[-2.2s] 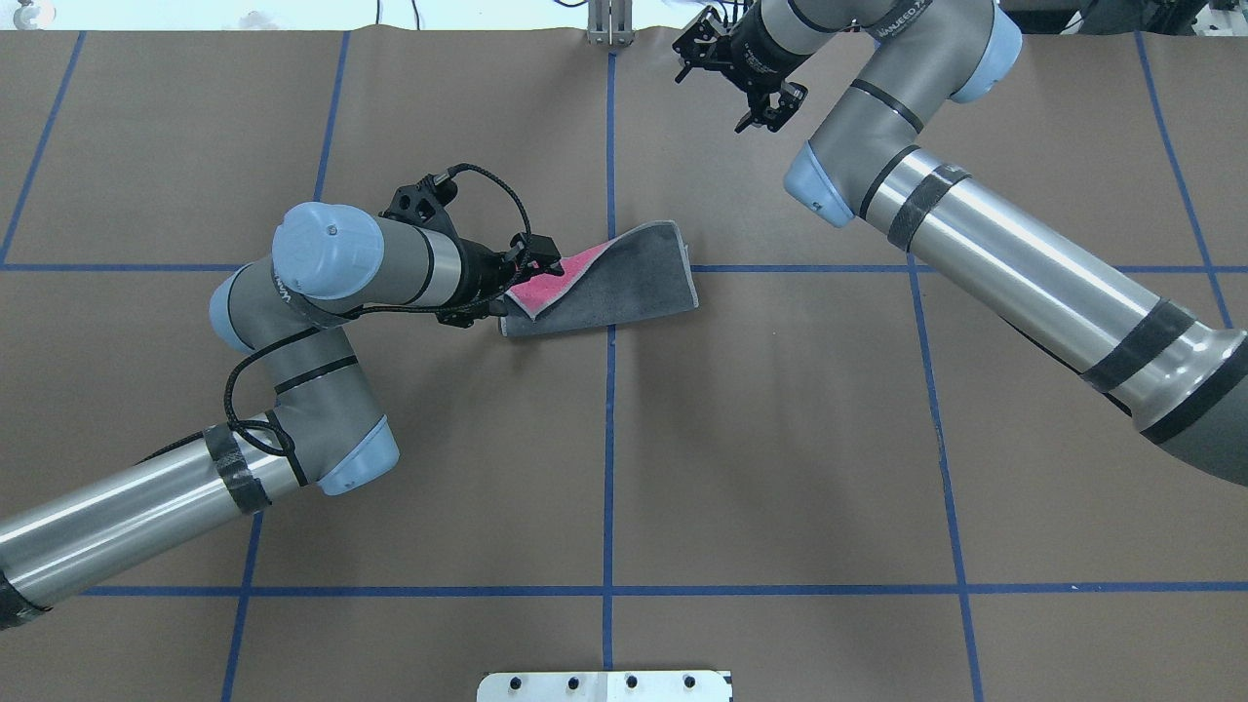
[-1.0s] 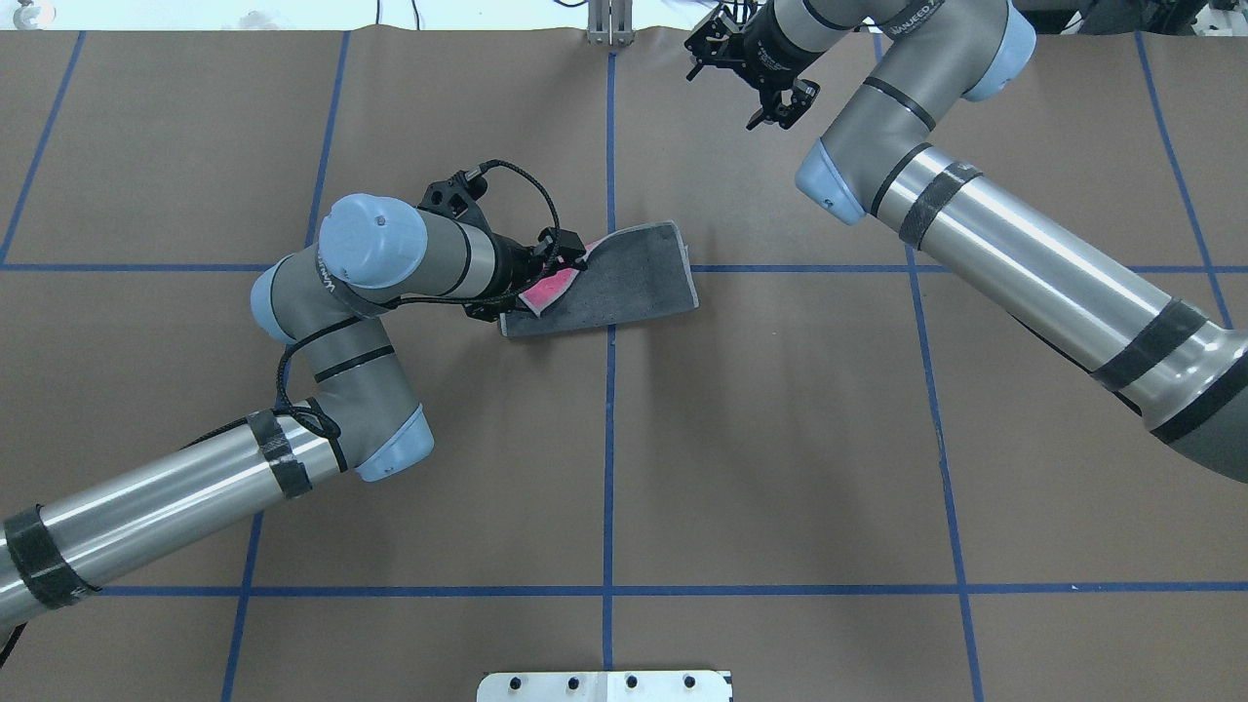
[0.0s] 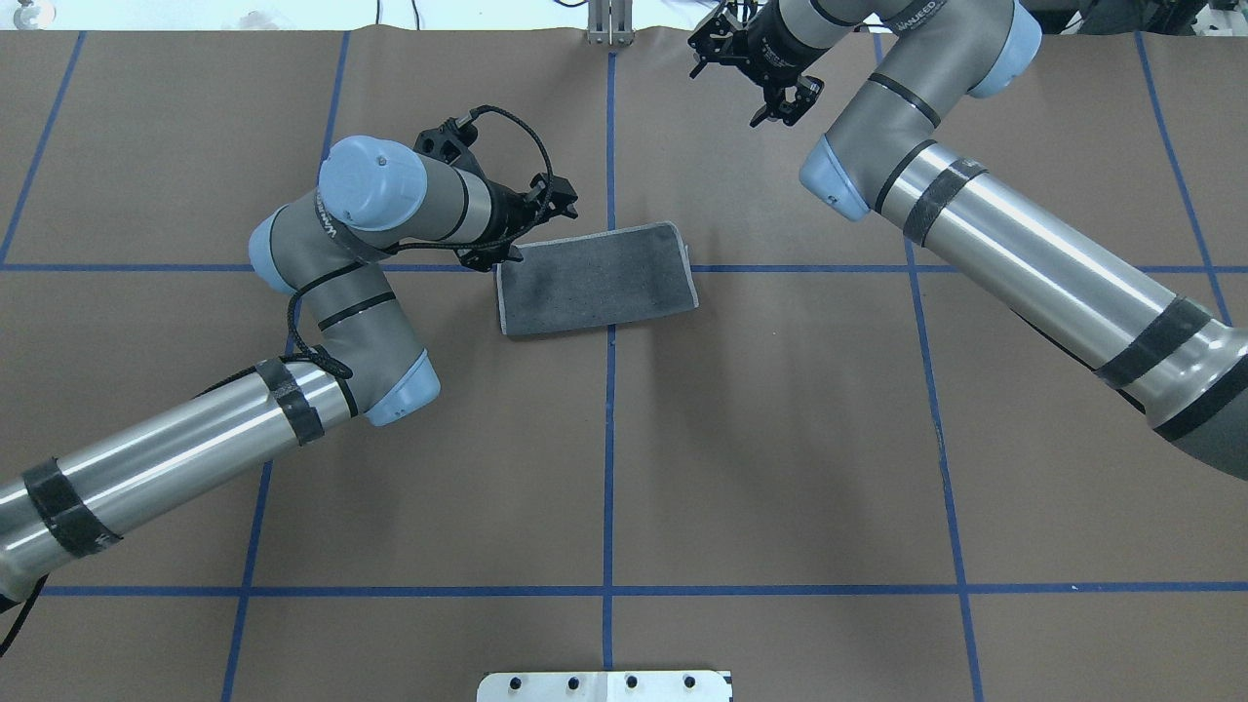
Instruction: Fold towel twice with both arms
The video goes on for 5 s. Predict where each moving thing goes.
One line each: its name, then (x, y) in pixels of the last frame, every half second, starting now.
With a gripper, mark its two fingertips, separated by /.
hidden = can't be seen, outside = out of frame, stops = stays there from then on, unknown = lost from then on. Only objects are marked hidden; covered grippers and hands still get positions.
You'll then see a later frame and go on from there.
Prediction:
grey and pink towel: (597, 279) (597, 279) (597, 279) (597, 279) (597, 279) (597, 279) (597, 279) (595, 279) (618, 279) (656, 280) (663, 305)
robot's left gripper: (520, 254)/(570, 215) (516, 216)/(566, 174) (489, 183)/(540, 139) (482, 181)/(533, 137) (479, 178)/(530, 133) (478, 178)/(529, 133) (477, 178)/(528, 133) (476, 178)/(527, 133) (474, 174)/(524, 129) (466, 162)/(517, 116) (451, 146)/(502, 98)
robot's right gripper: (697, 76)/(752, 120) (712, 96)/(767, 140) (716, 170)/(773, 211) (663, 248)/(722, 281) (654, 275)/(714, 305) (658, 278)/(716, 306) (664, 283)/(714, 307) (673, 289)/(705, 304) (687, 277)/(688, 278) (747, 254)/(748, 255) (751, 302)/(752, 303)

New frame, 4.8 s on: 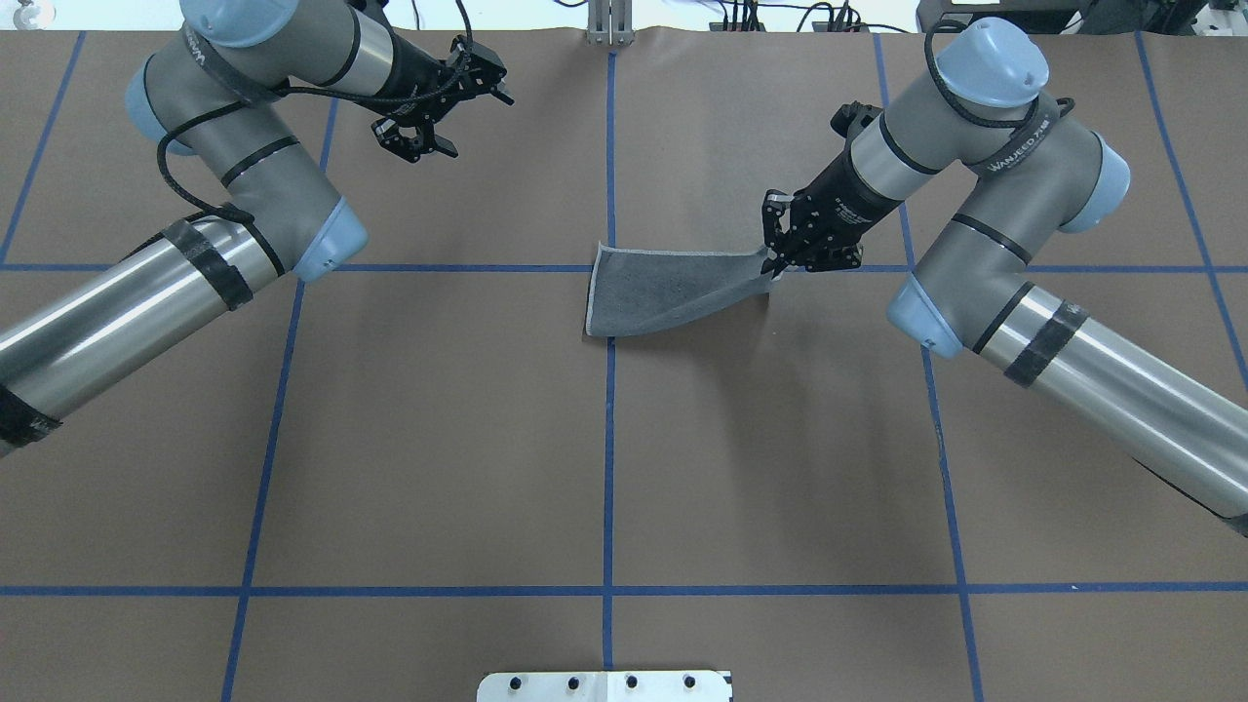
grey and pink towel: (675, 289) (648, 331) (621, 390) (612, 425) stops
robot's left gripper: (456, 151)/(507, 103) (443, 146)/(494, 99) (432, 149)/(483, 104) (430, 158)/(482, 113) (416, 205)/(467, 155) (463, 312)/(514, 258) (509, 466)/(566, 418) (530, 548)/(588, 505) (541, 555)/(597, 516) (546, 550)/(597, 513) (558, 524)/(595, 497)
robot's right gripper: (764, 272)/(765, 272) (693, 364)/(693, 365) (610, 448)/(613, 449) (558, 432)/(602, 456) (594, 300)/(659, 345) (680, 237)/(744, 275) (704, 216)/(766, 253) stops

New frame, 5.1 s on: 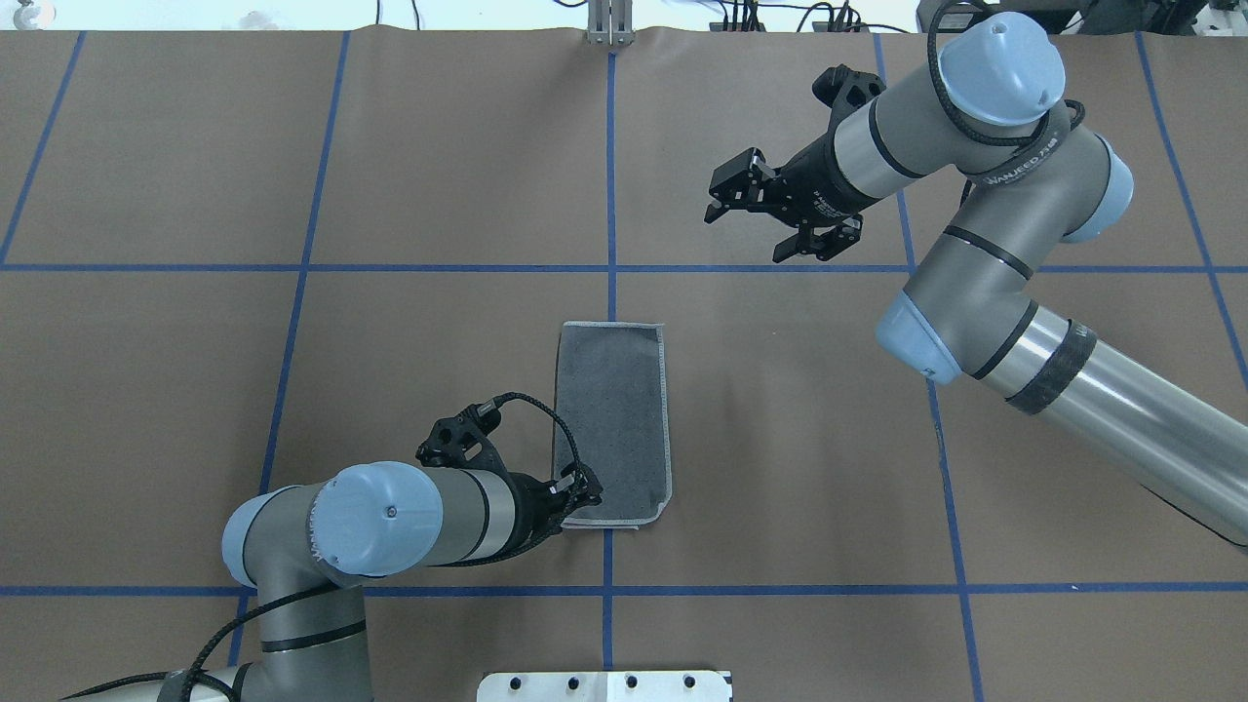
grey and pink towel: (612, 425) (612, 425) (612, 425) (612, 421) (611, 398) (609, 368) (608, 353) (608, 345) stops
robot's left gripper: (559, 523)/(596, 496) (560, 519)/(596, 492) (565, 517)/(597, 493) (591, 498)/(592, 497) (584, 422)/(585, 421) (593, 361)/(594, 360) (610, 326)/(610, 325) (617, 305)/(618, 304) (607, 297)/(608, 296) (600, 298)/(600, 297) (590, 309)/(615, 280)

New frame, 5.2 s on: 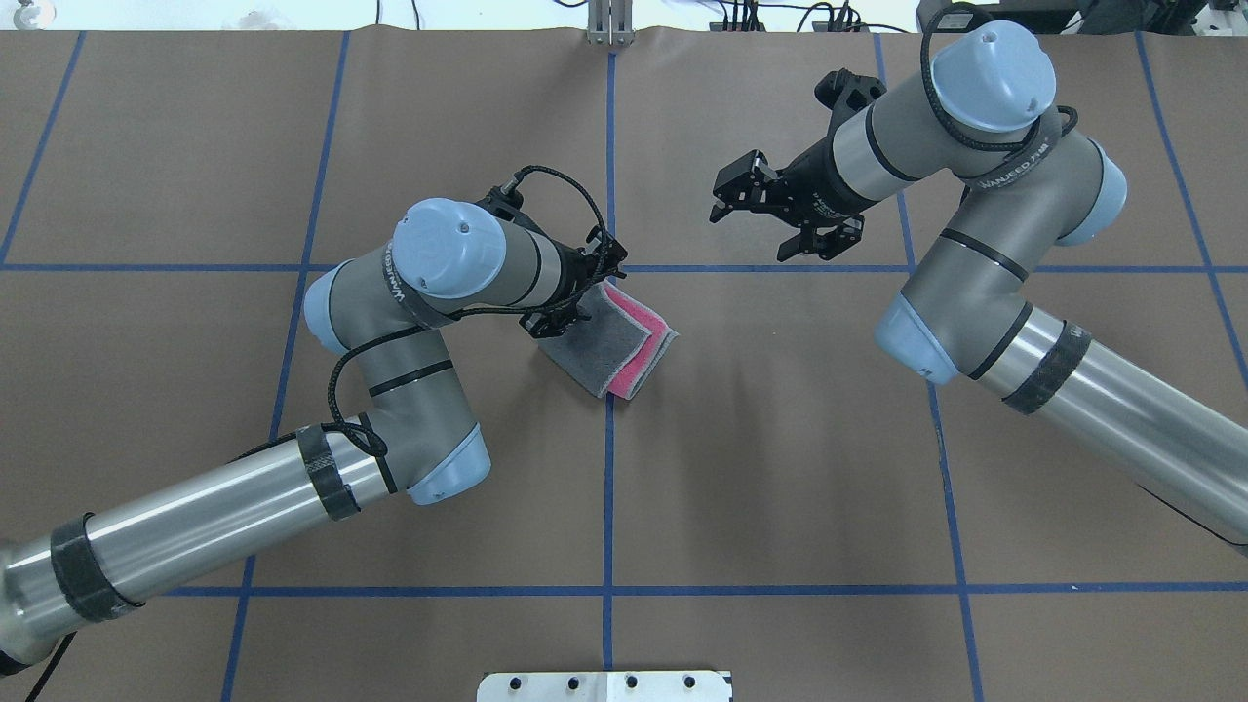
robot's left gripper: (585, 303)/(621, 259) (553, 255)/(599, 198) (496, 237)/(547, 184) (475, 239)/(526, 187) (467, 243)/(519, 192) (461, 245)/(513, 197) stops
robot's right gripper: (714, 217)/(776, 252) (703, 215)/(765, 247) (647, 250)/(712, 263) (610, 301)/(674, 302) (616, 313)/(669, 306) (614, 309)/(647, 303) (619, 309)/(649, 304) (619, 315)/(648, 310) (618, 325)/(646, 319) (625, 326)/(640, 323) (631, 316)/(632, 316)

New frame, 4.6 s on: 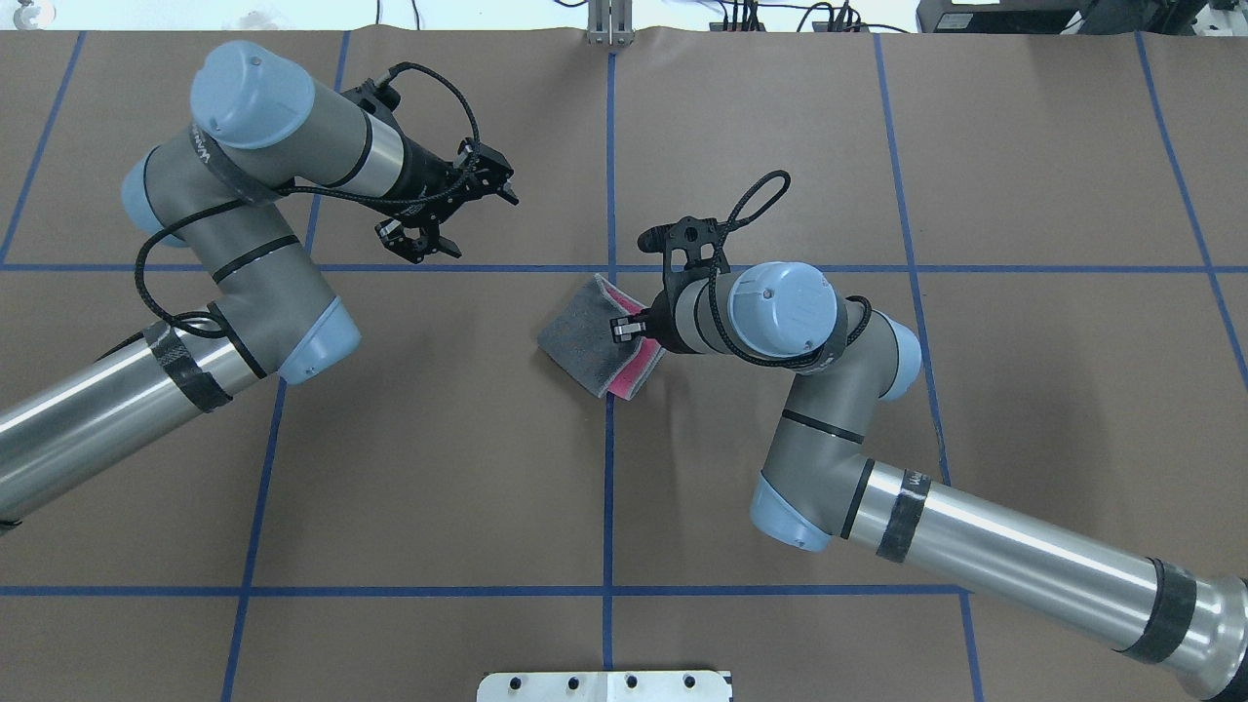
robot's left gripper: (459, 249)/(512, 202) (460, 249)/(512, 201) (463, 251)/(515, 202) (465, 250)/(517, 202) (465, 251)/(517, 203) (465, 250)/(518, 202) (450, 235)/(503, 187) (393, 208)/(448, 161) (368, 200)/(423, 153) stops
robot's right gripper: (629, 324)/(635, 323) (633, 310)/(634, 310) (648, 300)/(649, 300) (652, 303)/(653, 303) (663, 318)/(664, 317) (650, 314)/(681, 310) (610, 279)/(674, 278) (579, 288)/(639, 291) (570, 323)/(597, 323) (547, 325)/(585, 324) (531, 320)/(573, 320)

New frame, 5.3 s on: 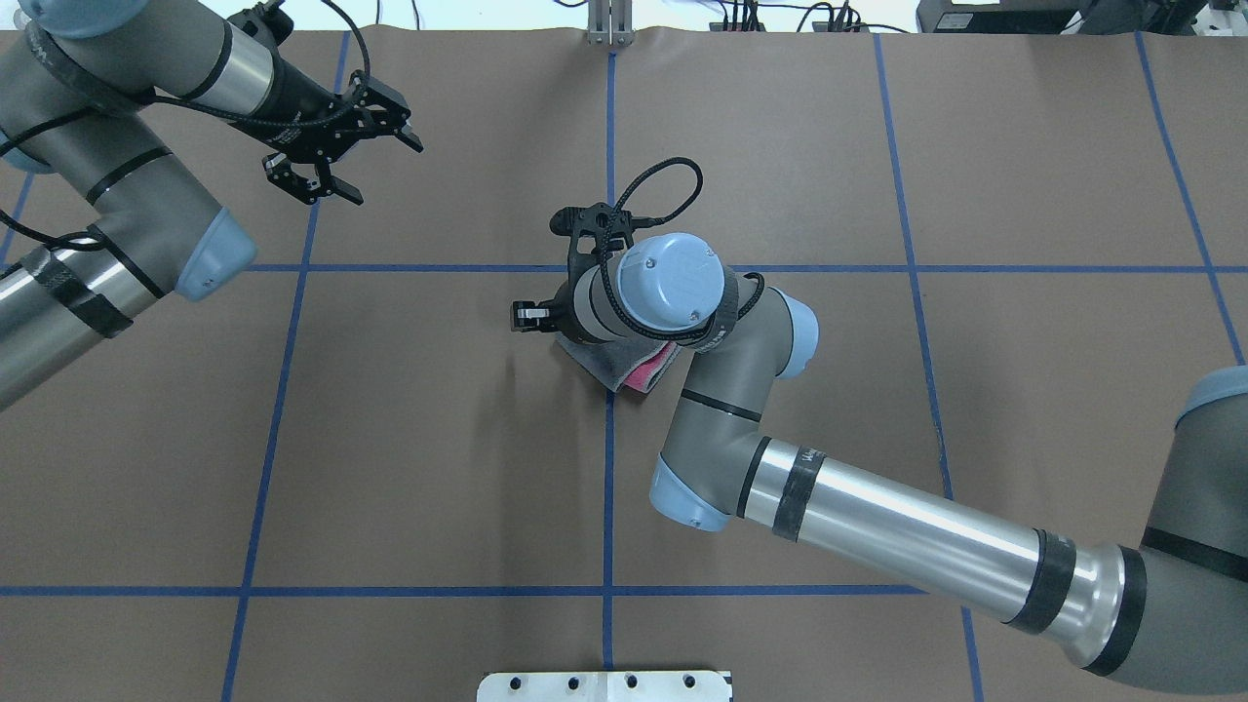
robot's left gripper: (363, 198)/(418, 150) (360, 194)/(414, 147) (328, 195)/(384, 152) (168, 180)/(225, 151) outside/(12, 167) outside outside outside outside outside outside
robot's right gripper: (525, 323)/(568, 323) (514, 324)/(562, 323) (516, 255)/(585, 262) (654, 158)/(722, 175) (882, 115)/(951, 117) (1117, 121)/(1193, 105) (1229, 185)/outside outside outside outside outside

